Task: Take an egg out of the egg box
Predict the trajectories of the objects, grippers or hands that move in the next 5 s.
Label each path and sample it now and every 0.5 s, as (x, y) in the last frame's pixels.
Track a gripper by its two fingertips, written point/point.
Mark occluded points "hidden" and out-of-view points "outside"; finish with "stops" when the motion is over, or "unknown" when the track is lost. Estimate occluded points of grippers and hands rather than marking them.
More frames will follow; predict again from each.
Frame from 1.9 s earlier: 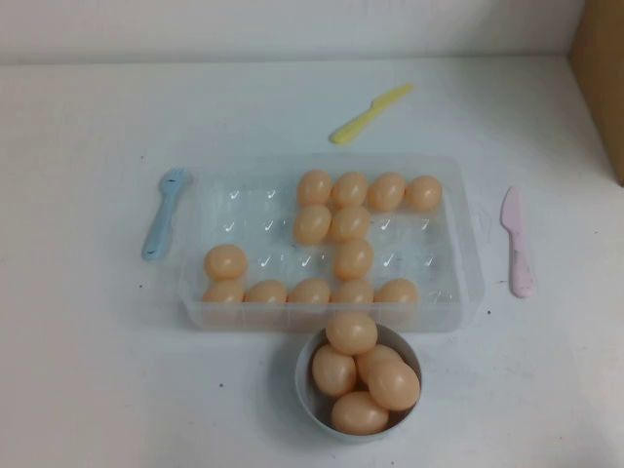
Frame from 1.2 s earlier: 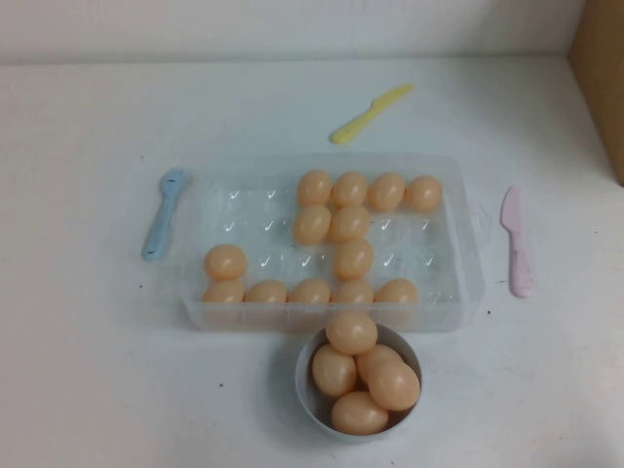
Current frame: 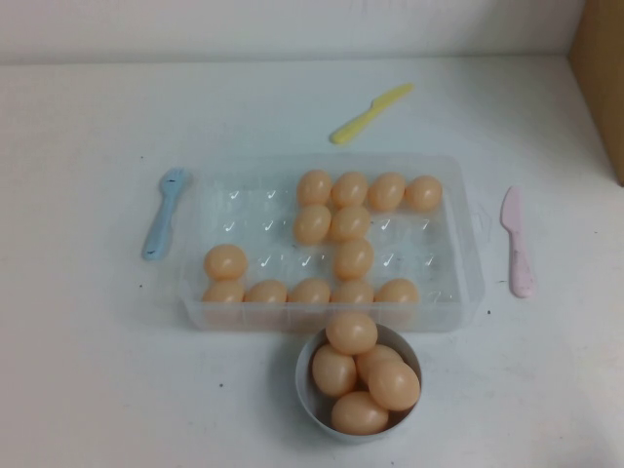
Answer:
light brown egg: (225, 262) (225, 262) (225, 262) (225, 262) (225, 262) (225, 262) (225, 263) (224, 264) (224, 263) (225, 258) (228, 210)
robot's left gripper: outside outside (156, 190)/(156, 190) (233, 215)/(240, 222) (217, 225)/(246, 255) (217, 234)/(237, 268) (211, 239)/(229, 273) (216, 242)/(234, 276) (219, 248)/(232, 272) (219, 244)/(232, 266) (223, 193)/(242, 218)

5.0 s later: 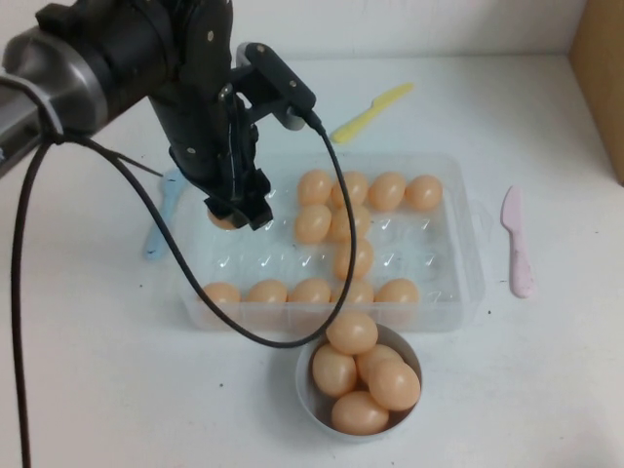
light brown egg: (228, 210) (292, 302) hidden hidden (330, 385) stops
robot's left gripper: (223, 193)/(242, 218) (274, 288)/(292, 321) (332, 329)/(351, 363) (328, 340)/(346, 373) (326, 342)/(344, 375) (327, 341)/(350, 383) (305, 265)/(312, 275) (230, 191)/(230, 191) (146, 272)/(147, 273) (68, 327)/(68, 328) (21, 381)/(21, 381)

